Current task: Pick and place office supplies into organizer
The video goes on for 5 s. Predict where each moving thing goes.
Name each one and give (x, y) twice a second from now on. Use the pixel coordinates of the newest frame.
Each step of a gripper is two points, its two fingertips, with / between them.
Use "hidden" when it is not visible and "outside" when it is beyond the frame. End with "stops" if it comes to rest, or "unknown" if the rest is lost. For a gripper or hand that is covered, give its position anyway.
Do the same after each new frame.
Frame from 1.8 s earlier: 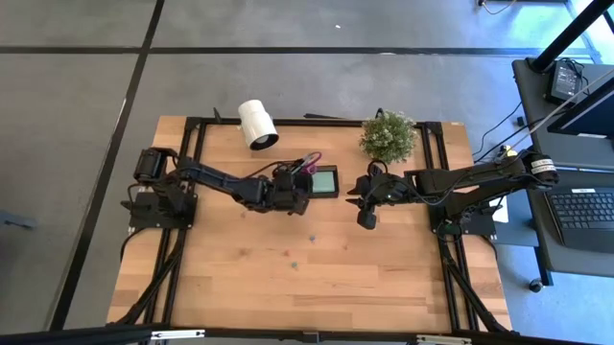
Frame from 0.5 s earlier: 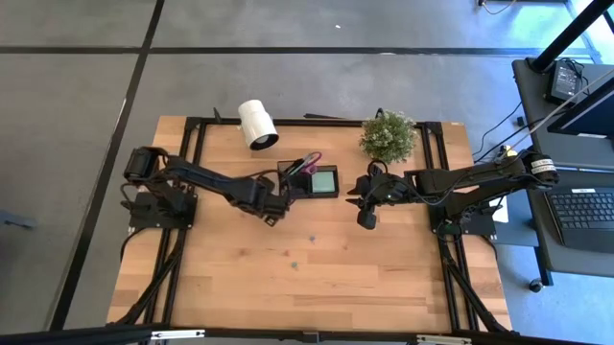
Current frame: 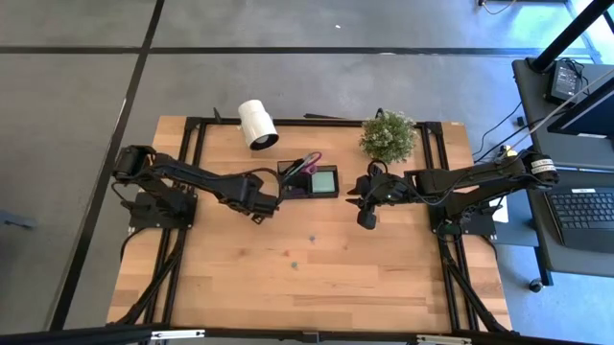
robot's left gripper: (241, 197)/(247, 201) (239, 199)/(244, 203) (237, 202)/(245, 207) (238, 200)/(247, 205) (242, 203)/(250, 207) (243, 203)/(250, 207) (245, 203)/(249, 205) (249, 203)/(251, 205) (283, 199)/(285, 201) (292, 186)/(294, 188) (290, 186)/(292, 188)

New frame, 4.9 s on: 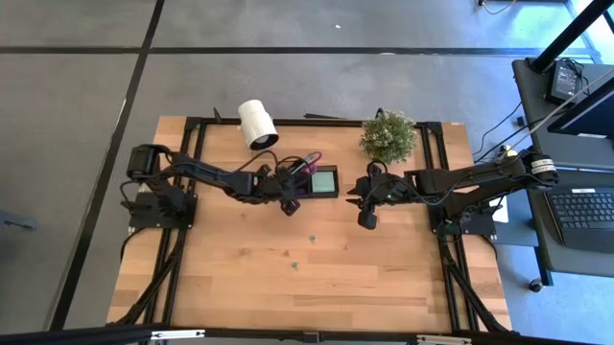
robot's left gripper: (290, 185)/(292, 188) (289, 186)/(293, 191) (284, 191)/(289, 196) (268, 210)/(272, 215) (240, 209)/(247, 214) (237, 214)/(244, 218) (238, 211)/(245, 215) (236, 214)/(243, 218) (239, 214)/(246, 218) stops

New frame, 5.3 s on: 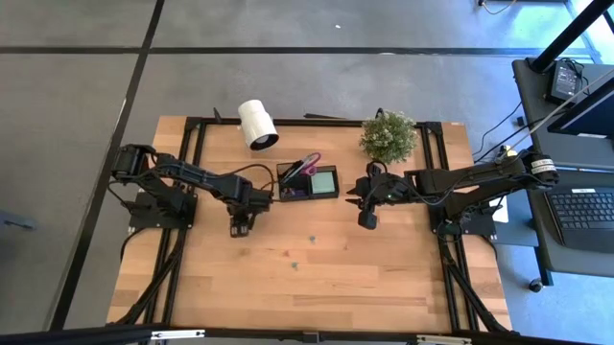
robot's left gripper: (242, 214)/(242, 222) (243, 214)/(240, 222) (241, 214)/(242, 222) (238, 211)/(244, 217) (233, 217)/(239, 222) (230, 221)/(236, 227) (234, 217)/(238, 224) (235, 217)/(238, 223) (236, 219)/(237, 221) (242, 218)/(243, 221) (283, 201)/(284, 204)

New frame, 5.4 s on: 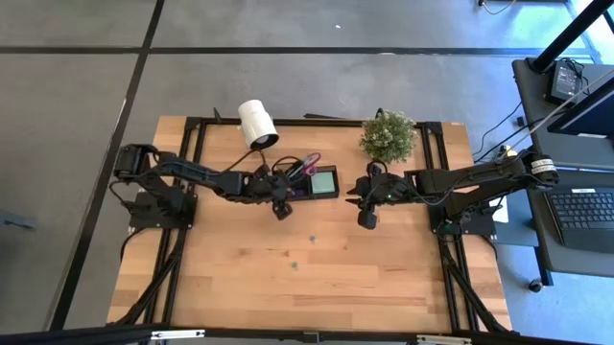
robot's left gripper: (288, 189)/(290, 192) (287, 190)/(290, 195) (295, 204)/(297, 211) (292, 246)/(291, 254) (288, 247)/(288, 255) (289, 250)/(289, 258) (288, 250)/(289, 258) (287, 249)/(288, 257) (287, 250)/(287, 254) (289, 245)/(289, 248) (292, 204)/(293, 207)

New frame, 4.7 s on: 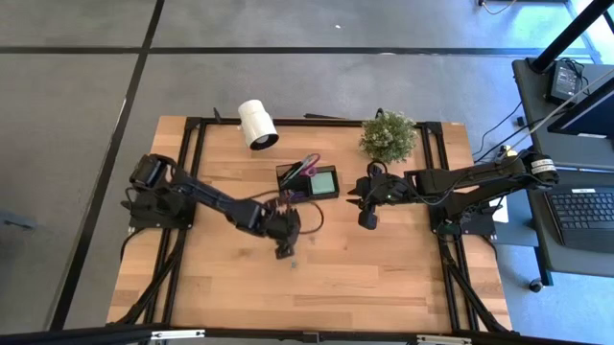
robot's left gripper: (292, 229)/(292, 232) (291, 195)/(292, 197) (289, 186)/(291, 189) (288, 184)/(292, 189) (305, 230)/(302, 237) (295, 255)/(290, 261) (296, 257)/(291, 263) (297, 257)/(291, 262) (298, 260)/(292, 265) stops

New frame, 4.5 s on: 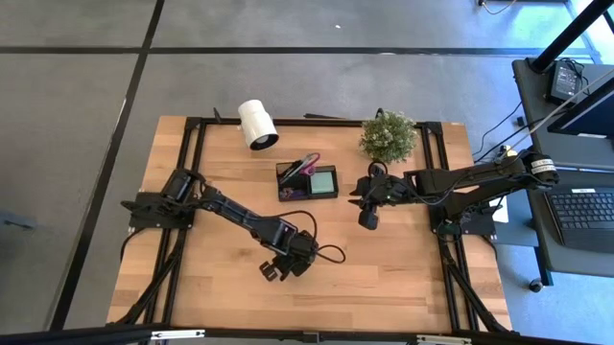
robot's left gripper: (297, 262)/(291, 267) (295, 263)/(290, 268) (294, 264)/(291, 267) (304, 237)/(302, 240) (302, 192)/(303, 195) (295, 185)/(296, 189) (293, 188)/(294, 193) (294, 189)/(294, 196) (300, 199)/(298, 205) (315, 221)/(311, 227) (318, 234)/(312, 238)

